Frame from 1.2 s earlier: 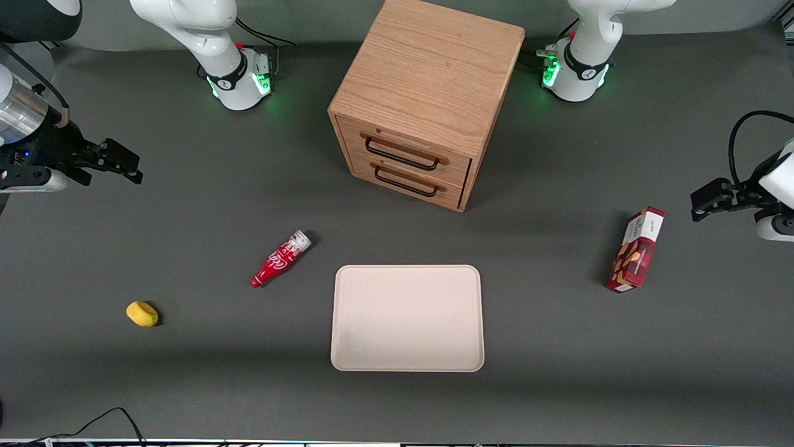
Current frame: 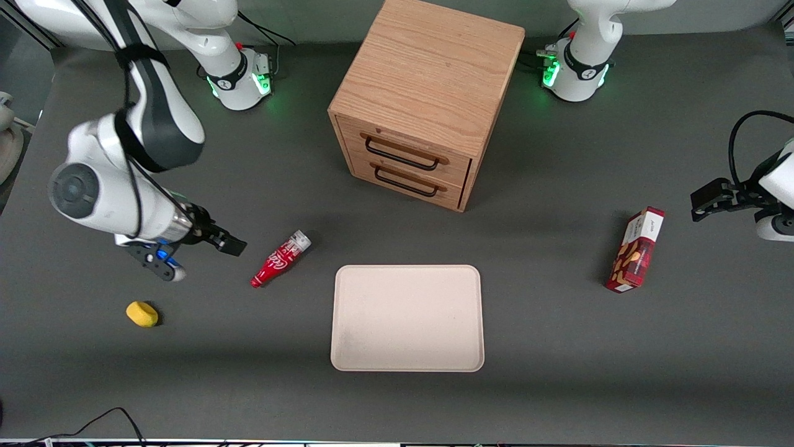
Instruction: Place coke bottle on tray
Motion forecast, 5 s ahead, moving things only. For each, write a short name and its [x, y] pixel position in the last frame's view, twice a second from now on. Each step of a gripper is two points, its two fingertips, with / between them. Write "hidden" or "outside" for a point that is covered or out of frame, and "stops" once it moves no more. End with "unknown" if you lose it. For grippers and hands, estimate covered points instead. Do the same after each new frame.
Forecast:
red coke bottle: [282, 258] [282, 258] [282, 258] [282, 258] [281, 260] [282, 275] [298, 300] [332, 311] [348, 312] stops
gripper: [213, 225]/[242, 246] [250, 229]/[274, 252] [264, 238]/[284, 261] [276, 245]/[293, 268] [283, 252]/[294, 265] [274, 266]/[286, 280] [297, 296]/[316, 301] [330, 308]/[349, 308] [346, 305]/[364, 304] [339, 307]/[365, 306] [336, 309]/[367, 307]

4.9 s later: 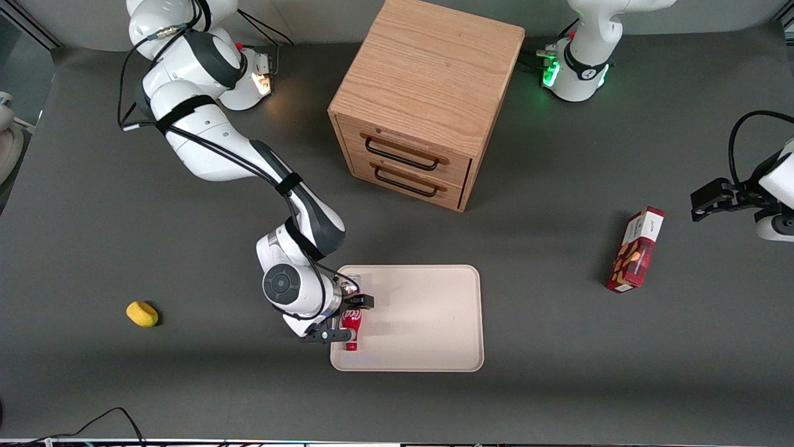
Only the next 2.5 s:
gripper: [336, 308]/[368, 306] [336, 309]/[368, 307] [334, 313]/[367, 311] [289, 312]/[325, 313] [189, 271]/[229, 276] [134, 210]/[177, 210]

